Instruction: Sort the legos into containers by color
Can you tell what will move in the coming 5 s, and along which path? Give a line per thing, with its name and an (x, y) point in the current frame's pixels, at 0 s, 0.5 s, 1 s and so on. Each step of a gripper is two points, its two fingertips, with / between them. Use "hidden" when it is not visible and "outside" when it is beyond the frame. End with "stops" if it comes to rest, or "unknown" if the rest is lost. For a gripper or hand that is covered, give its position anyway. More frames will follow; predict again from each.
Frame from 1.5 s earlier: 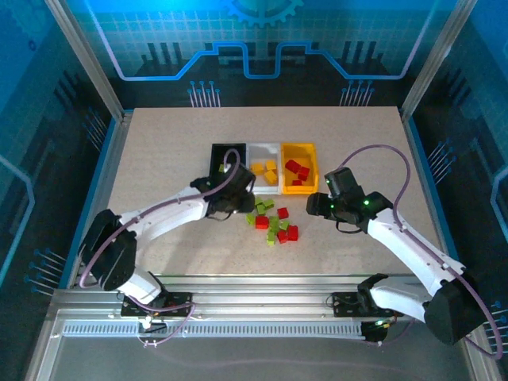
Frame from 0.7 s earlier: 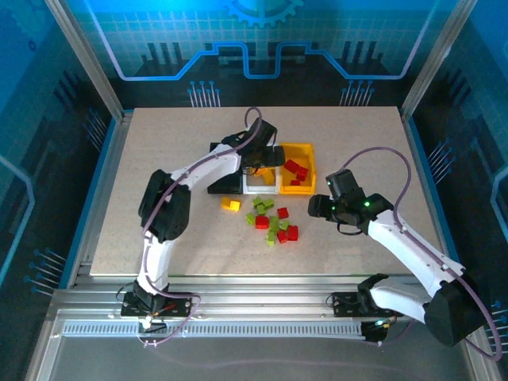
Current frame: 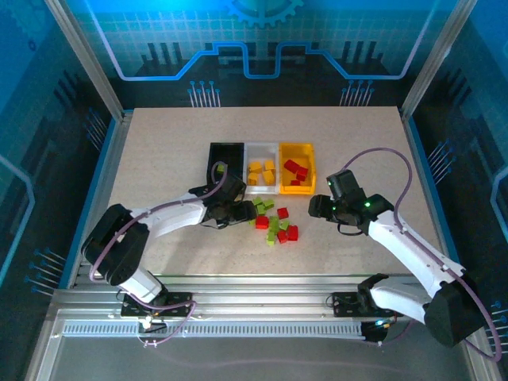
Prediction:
green lego brick: (251, 219) (250, 221) (250, 223) (233, 187) (230, 181) stops
red lego brick: (292, 233) (292, 233) (292, 233) (292, 233) (292, 233) (292, 233) (296, 233) (299, 234) (303, 233) (300, 175) (291, 174)
robot's left gripper: (233, 220)/(251, 215) (244, 217)/(253, 213) (245, 219)/(250, 217) (223, 189)/(228, 187) (221, 165)/(229, 162) (223, 156)/(248, 144) (226, 192)/(251, 186) (221, 200)/(247, 194) (221, 201)/(246, 194) (221, 208)/(246, 202) (221, 216)/(246, 210)
robot's right gripper: (314, 207)/(332, 211) (316, 207)/(334, 211) (317, 206)/(335, 210) (318, 206)/(335, 210) (319, 207)/(337, 212) (304, 219)/(323, 221) (288, 227)/(307, 228) (295, 231)/(308, 231) (300, 231)/(308, 231) (296, 168)/(303, 168) (290, 163)/(308, 164)

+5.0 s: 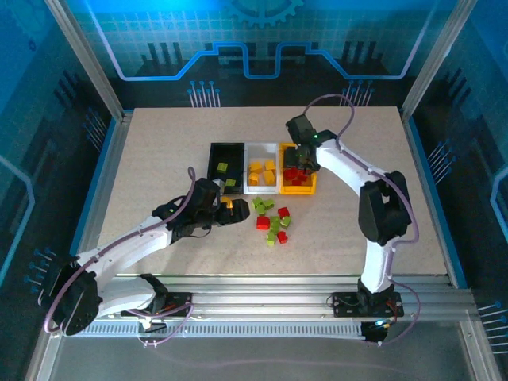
green lego brick: (285, 222) hidden hidden hidden hidden hidden (221, 171) (221, 171) (221, 171) hidden hidden
red lego brick: (263, 223) (263, 223) (263, 223) (263, 223) (263, 223) (263, 223) (263, 223) hidden hidden hidden (302, 177)
robot's left gripper: (221, 216)/(246, 210) (222, 216)/(246, 211) (220, 215)/(245, 209) (219, 215)/(243, 209) (195, 217)/(220, 207) (192, 220)/(217, 210) (207, 221)/(231, 214) (245, 224)/(268, 225) (253, 221)/(269, 224) (255, 217)/(265, 218) (294, 171)/(304, 171)
robot's right gripper: (290, 163)/(308, 164) (282, 212)/(301, 212) (284, 221)/(298, 222) (289, 223)/(296, 223) (244, 183)/(250, 182) (216, 173)/(231, 171) (238, 173)/(255, 171) (287, 194)/(304, 196) (297, 193)/(314, 196) (302, 192)/(319, 195) (315, 200)/(332, 205)

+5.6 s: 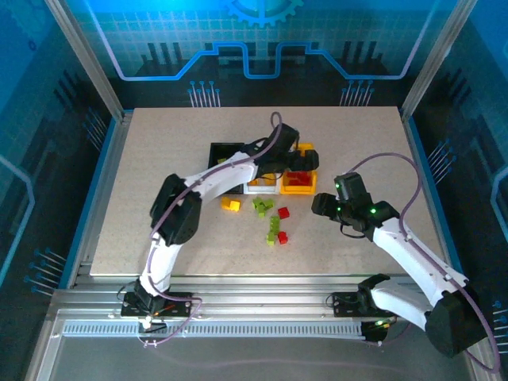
green lego brick: (271, 238) (271, 238) hidden hidden hidden hidden hidden hidden hidden (237, 162) (237, 162)
robot's left gripper: (288, 164)/(313, 162) (254, 202)/(278, 201) (260, 235)/(277, 239) (261, 236)/(275, 240) (260, 233)/(266, 234) (222, 172)/(228, 170) (220, 160)/(235, 156) (216, 193)/(240, 187) (214, 206)/(233, 201) (215, 208)/(228, 204) (223, 221)/(236, 219)

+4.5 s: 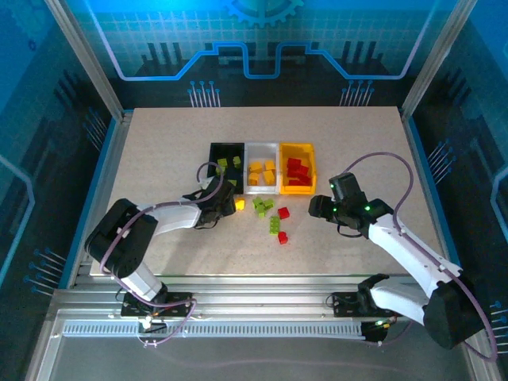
robot's left gripper: (215, 208)/(228, 204) (223, 222)/(236, 219) (210, 213)/(226, 209) (212, 207)/(228, 205) (214, 201)/(228, 200) (221, 205)/(231, 205) (253, 158)/(262, 157) (248, 158)/(273, 154) (231, 191)/(256, 186) (213, 215)/(238, 209) (211, 216)/(236, 209)
robot's right gripper: (314, 207)/(332, 211) (314, 207)/(331, 211) (313, 208)/(330, 212) (313, 207)/(330, 212) (314, 207)/(331, 211) (314, 206)/(332, 211) (313, 205)/(331, 210) (314, 205)/(332, 210) (304, 215)/(322, 217) (278, 231)/(291, 228) (279, 236)/(285, 235)

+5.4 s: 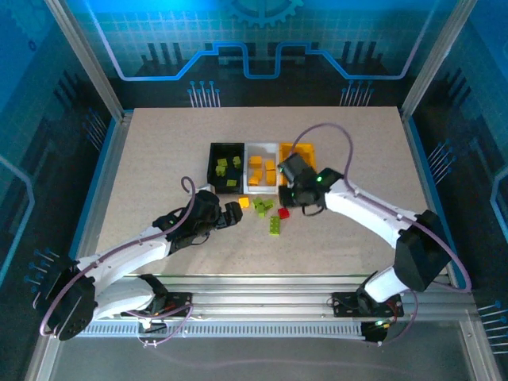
long green lego brick: (274, 225) (274, 225) (274, 225) hidden hidden hidden hidden (231, 171) stops
robot's left gripper: (211, 217)/(236, 210) (212, 217)/(237, 210) (211, 218)/(236, 211) (210, 217)/(234, 209) (207, 217)/(232, 210) (201, 219)/(225, 211) (197, 223)/(222, 215) (196, 224)/(221, 216) (199, 220)/(224, 212) stops
robot's right gripper: (285, 199)/(291, 198) (293, 165)/(302, 166) (281, 187)/(300, 186) (268, 231)/(286, 228) (269, 229)/(277, 228) (263, 213)/(270, 212) (230, 172)/(237, 171) (221, 165)/(237, 162) (257, 193)/(275, 191) (259, 215)/(273, 213) (259, 213)/(270, 211)

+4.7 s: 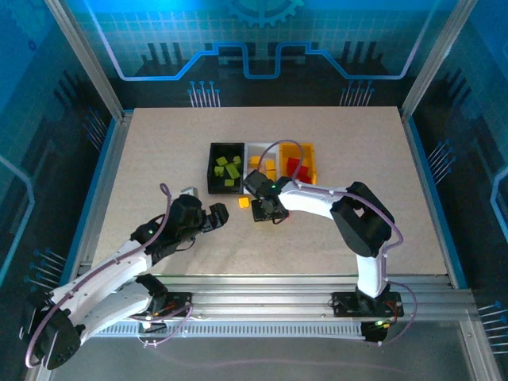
green lego brick: hidden hidden hidden hidden (228, 206) (223, 232) (223, 232) (223, 232) (223, 232) hidden hidden
small red lego brick: (283, 213) (283, 213) (283, 213) (283, 213) (283, 213) (283, 213) (283, 213) (286, 202) (292, 176) (292, 170) (291, 170)
robot's left gripper: (198, 220)/(223, 211) (198, 219)/(222, 211) (197, 221)/(221, 212) (196, 225)/(220, 215) (196, 224)/(220, 214) (199, 224)/(224, 214) (200, 223)/(225, 214) (200, 223)/(225, 214) (200, 223)/(225, 214) (208, 223)/(233, 217) (216, 231)/(231, 231)
robot's right gripper: (260, 215)/(271, 213) (260, 213)/(267, 211) (252, 202)/(258, 201) (229, 180)/(235, 178) (232, 176)/(250, 172) (272, 205)/(292, 202) (278, 214)/(293, 212) (282, 205)/(290, 204) (290, 162)/(306, 163) (290, 162)/(309, 163) (293, 169)/(312, 170)

